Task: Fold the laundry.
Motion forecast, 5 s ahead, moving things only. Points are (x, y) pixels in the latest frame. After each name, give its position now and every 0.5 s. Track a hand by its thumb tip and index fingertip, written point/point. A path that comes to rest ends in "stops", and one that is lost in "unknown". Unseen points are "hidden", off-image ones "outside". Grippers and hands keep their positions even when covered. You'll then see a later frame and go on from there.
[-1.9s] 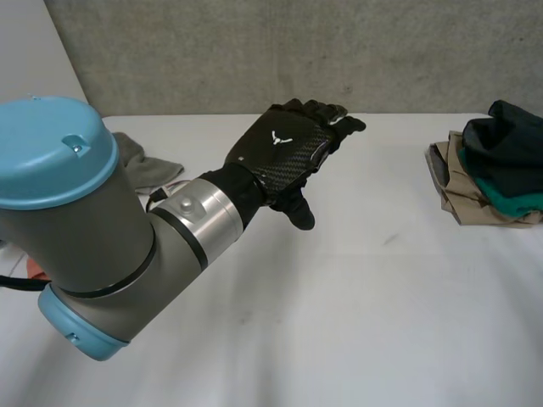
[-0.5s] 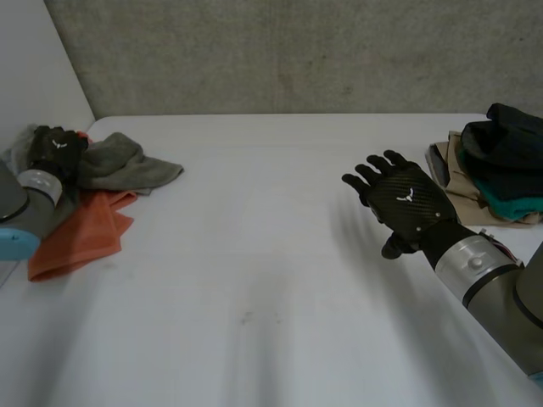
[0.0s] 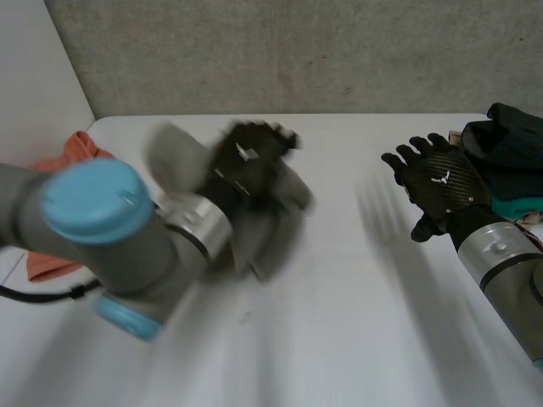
grey towel: (231, 202) (271, 241) (271, 241) (272, 225) (272, 186) (273, 147) (284, 162) (302, 214) (320, 265) (328, 268) (330, 249)
left robot hand: (276, 199)/(295, 142) (238, 259)/(267, 178) (228, 311)/(244, 240) (246, 286)/(259, 223) (215, 207)/(224, 146) (184, 129)/(190, 69) (172, 135)/(180, 77) (171, 198)/(185, 141) (170, 260)/(191, 205) (160, 239)/(176, 196) (151, 194)/(161, 161)
right robot hand: (417, 237)/(384, 157) (391, 249)/(352, 175) (359, 264)/(315, 199) (368, 247)/(328, 184) (379, 183)/(343, 123) (391, 119)/(359, 62) (398, 140)/(368, 85) (403, 217)/(372, 162) (408, 295)/(377, 240) (436, 271)/(406, 222) (463, 218)/(437, 179)

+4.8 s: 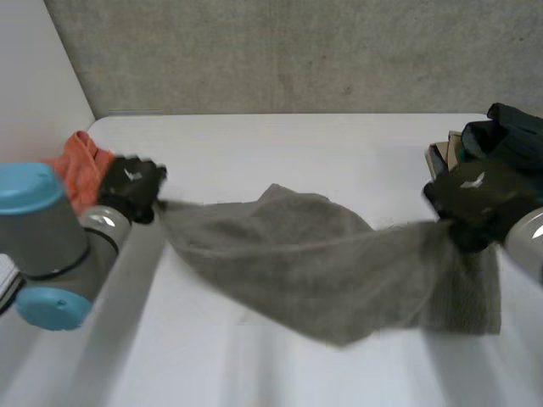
grey towel: (331, 261) (328, 228) (293, 60) (284, 144) (298, 248) (308, 249) (316, 236) (330, 238) (342, 240) (292, 234) (284, 241)
left robot hand: (153, 212)/(163, 178) (148, 162)/(157, 131) outside (140, 231)/(156, 191) (123, 297)/(153, 259) (158, 227)/(171, 197) (177, 199)/(185, 163) (177, 216)/(189, 171) (177, 232)/(191, 177) (147, 225)/(162, 151) (153, 227)/(171, 148)
right robot hand: (458, 239)/(429, 195) (472, 182)/(451, 151) outside (431, 237)/(407, 206) (472, 288)/(442, 255) (446, 227)/(426, 195) (432, 206)/(416, 165) (484, 231)/(469, 193) (525, 254)/(509, 220) (292, 247)/(260, 209) (254, 262)/(220, 224)

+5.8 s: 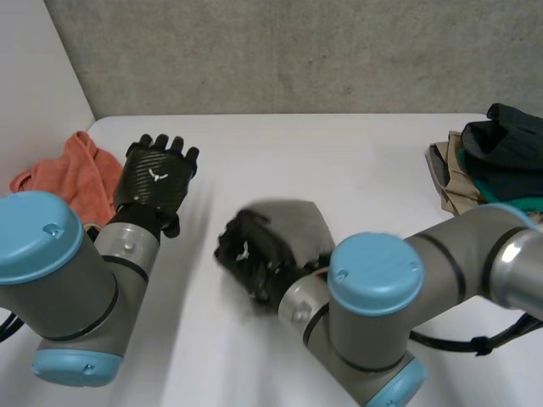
grey towel: (284, 256) (285, 258) (285, 259) (285, 259) (329, 198) (383, 122) (432, 86) (473, 111) (514, 135) (523, 140) (523, 140)
left robot hand: (172, 232)/(194, 152) (218, 270)/(236, 197) (240, 262)/(258, 187) (250, 227)/(281, 140) (255, 209)/(290, 116) (258, 194)/(294, 95) (263, 190)/(301, 89) (271, 205)/(311, 105) (278, 220)/(320, 121) (278, 198)/(321, 89) (144, 212)/(174, 131)
right robot hand: (253, 293)/(219, 254) (298, 291)/(268, 238) (340, 261)/(309, 193) (321, 300)/(282, 232) (353, 233)/(321, 176) (400, 132)/(379, 87) (428, 72)/(414, 34) outside outside outside outside

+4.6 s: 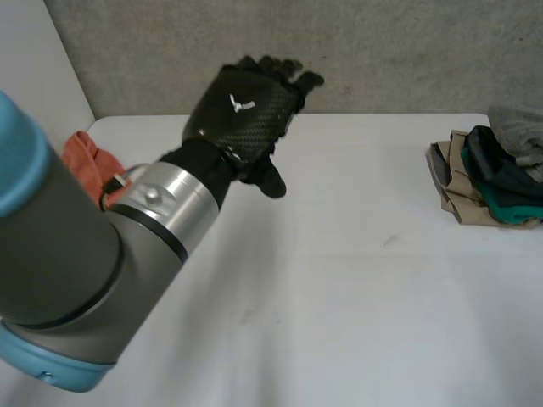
orange towel: (72, 208) (72, 208) (84, 192) (229, 227) (322, 257) (324, 256) (313, 248) (300, 238) (297, 234) stops
left robot hand: (277, 192)/(321, 81) (110, 216)/(138, 144) (58, 197)/(74, 151) (202, 233)/(222, 170) (277, 257)/(301, 192) (253, 236)/(277, 194) (244, 268)/(271, 219) (239, 313)/(269, 248) (230, 270)/(258, 220) (220, 215)/(245, 183) (209, 195)/(229, 164)
right robot hand: outside (394, 277)/(348, 203) (401, 281)/(357, 207) (429, 265)/(396, 188) (409, 261)/(396, 192) (351, 275)/(357, 221) (348, 249)/(345, 203) (358, 215)/(340, 174) (361, 193)/(330, 142) (365, 178)/(326, 118) (388, 179)/(352, 121)

